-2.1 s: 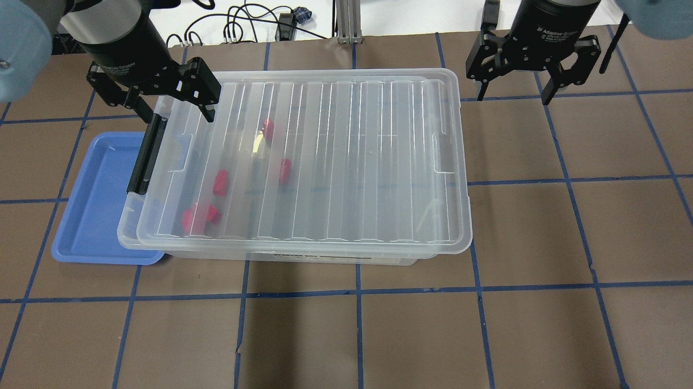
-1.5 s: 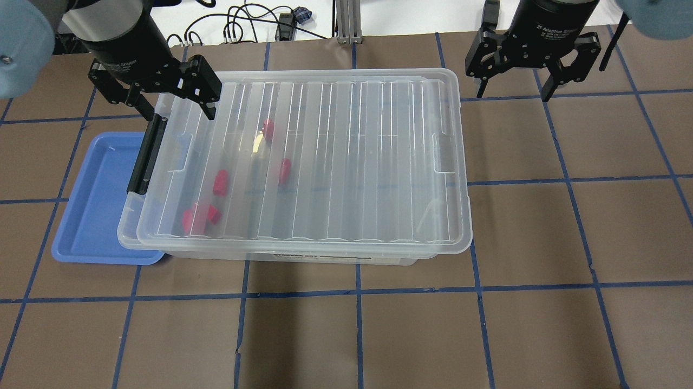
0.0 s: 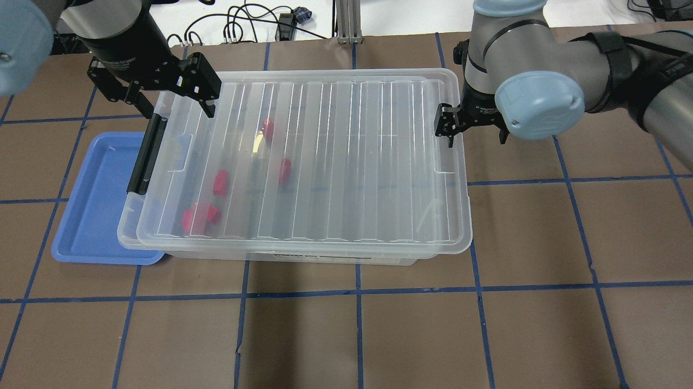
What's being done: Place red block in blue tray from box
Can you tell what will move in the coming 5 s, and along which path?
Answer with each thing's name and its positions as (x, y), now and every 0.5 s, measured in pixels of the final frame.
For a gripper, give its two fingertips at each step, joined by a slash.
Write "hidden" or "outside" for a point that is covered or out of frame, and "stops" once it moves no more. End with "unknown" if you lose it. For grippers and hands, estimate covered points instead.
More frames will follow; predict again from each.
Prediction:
clear plastic box lid: (310, 159) (336, 157) (355, 156) (372, 156) (390, 156) (399, 157) (406, 159) (413, 160) stops
robot's left gripper: (155, 114)/(211, 113) (154, 114)/(210, 112) (147, 104)/(205, 102) (147, 105)/(204, 103) (155, 128)/(208, 125) (152, 125)/(201, 125) (169, 141)/(213, 142) (185, 160)/(227, 157) (193, 172)/(233, 168) (198, 181)/(237, 177) (202, 184)/(240, 180)
robot's right gripper: (453, 142)/(500, 139) (477, 143)/(525, 139) (511, 139)/(561, 137) (518, 138)/(568, 137) (531, 137)/(583, 138) (558, 140)/(612, 143) (537, 116)/(592, 117) (491, 85)/(547, 91) (486, 85)/(542, 93) stops

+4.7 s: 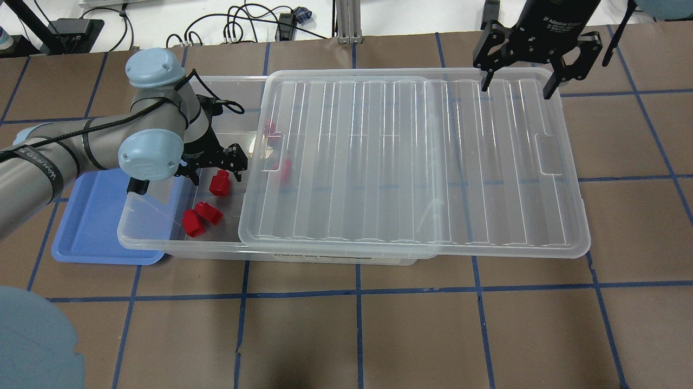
red block: (220, 183) (220, 183) (220, 183) (220, 183) (221, 183) (222, 182) (216, 166) (197, 138) (146, 133) (97, 149) (119, 186)
robot's left gripper: (200, 182)/(238, 178) (203, 185)/(240, 181) (205, 188)/(242, 185) (211, 191)/(240, 189) (209, 190)/(239, 190) (217, 191)/(234, 190) (214, 175)/(227, 175) (195, 148)/(211, 147) (135, 129)/(152, 128) (81, 165)/(96, 164) (111, 198)/(124, 198)
robot's right gripper: (486, 87)/(542, 95) (486, 88)/(542, 95) (486, 88)/(542, 95) (487, 88)/(543, 95) (489, 86)/(545, 93) (495, 87)/(552, 92) (495, 87)/(552, 93) (495, 88)/(553, 93) (497, 88)/(555, 93) (518, 86)/(576, 92) (591, 89)/(651, 90)

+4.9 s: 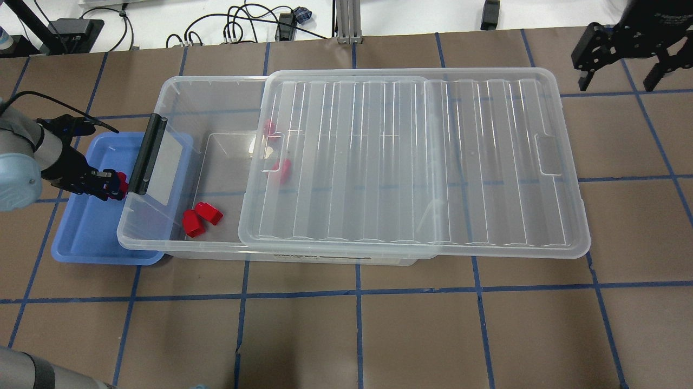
clear plastic box lid: (413, 160) (413, 160) (413, 160) (413, 160) (391, 159) (347, 158) (315, 157) stops
robot's left gripper: (109, 196)/(121, 195) (104, 196)/(128, 195) (69, 163)/(108, 163) (76, 130)/(124, 136) (143, 128)/(196, 130) (162, 132)/(215, 129) (142, 130)/(195, 122) (141, 128)/(195, 120) (152, 120)/(207, 114) (155, 122)/(210, 116) (156, 129)/(211, 123)
robot's right gripper: (582, 87)/(642, 88) (604, 116)/(661, 115) (590, 147)/(645, 146) (583, 160)/(637, 158) (563, 160)/(614, 157) (508, 155)/(556, 148) (474, 151)/(521, 144) (477, 118)/(529, 112) (464, 99)/(522, 99) stops

